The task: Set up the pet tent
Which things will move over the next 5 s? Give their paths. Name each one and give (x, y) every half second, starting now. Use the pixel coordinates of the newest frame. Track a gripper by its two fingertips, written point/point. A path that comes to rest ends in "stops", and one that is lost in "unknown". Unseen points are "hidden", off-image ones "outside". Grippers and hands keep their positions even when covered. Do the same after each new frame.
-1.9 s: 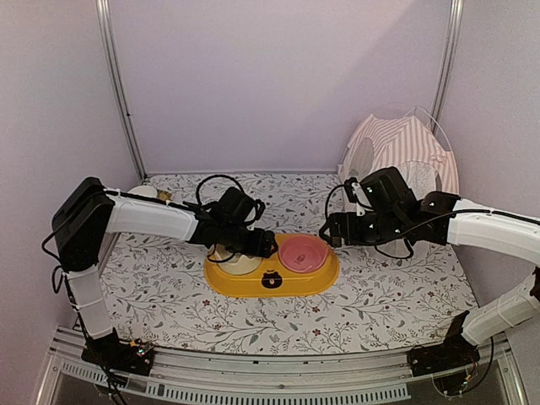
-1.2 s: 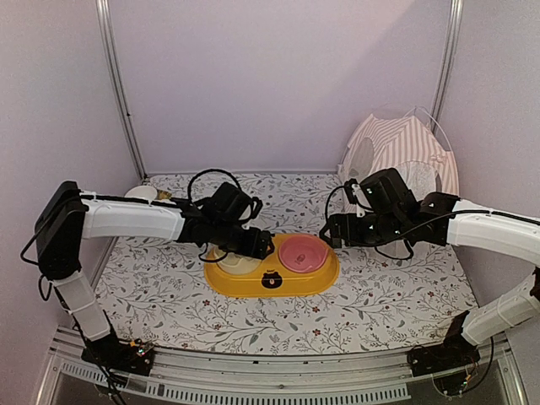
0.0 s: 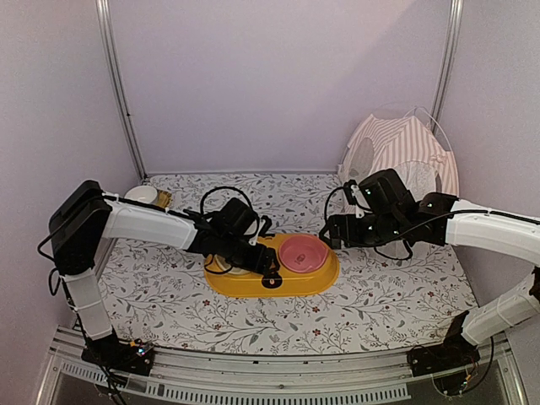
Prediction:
yellow double-bowl pet feeder: (272, 265) (272, 265) (272, 265) (272, 265) (272, 265) (272, 265) (274, 260) (273, 247) (273, 235) (277, 227) (277, 225)
robot's left gripper: (256, 263)/(278, 268) (246, 258)/(269, 263) (236, 255)/(260, 259) (235, 248)/(259, 252) (207, 259)/(227, 262) (209, 296)/(224, 298) (222, 288)/(235, 289) (226, 270)/(239, 272) (228, 256)/(241, 257) (233, 249)/(246, 249) (237, 245)/(249, 246)
robot's right gripper: (320, 235)/(351, 236) (320, 236)/(350, 236) (321, 237)/(351, 237) (321, 238)/(352, 238) (327, 260)/(357, 258) (318, 292)/(347, 287) (308, 290)/(334, 285) (300, 267)/(325, 265) (300, 254)/(324, 254) (302, 244)/(325, 245) (302, 242)/(326, 242)

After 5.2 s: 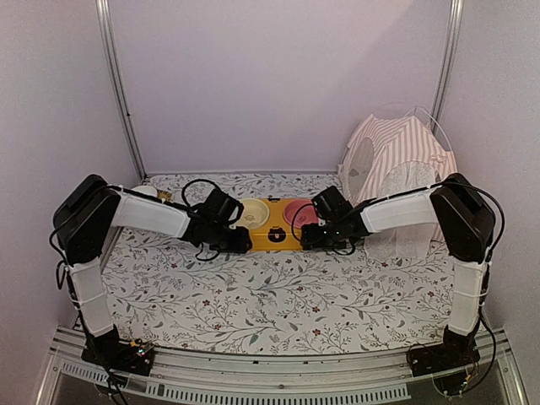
robot's left gripper: (238, 245)/(250, 245) (211, 229)/(232, 230) (173, 215)/(203, 212) (151, 216)/(181, 208) (142, 216)/(173, 213) (124, 222)/(155, 218) (115, 219)/(146, 215) (116, 214)/(147, 213) (117, 209)/(148, 207) stops
robot's right gripper: (302, 242)/(327, 242) (320, 229)/(350, 229) (368, 218)/(399, 220) (420, 215)/(448, 224) (419, 210)/(446, 217) (414, 208)/(442, 212) stops

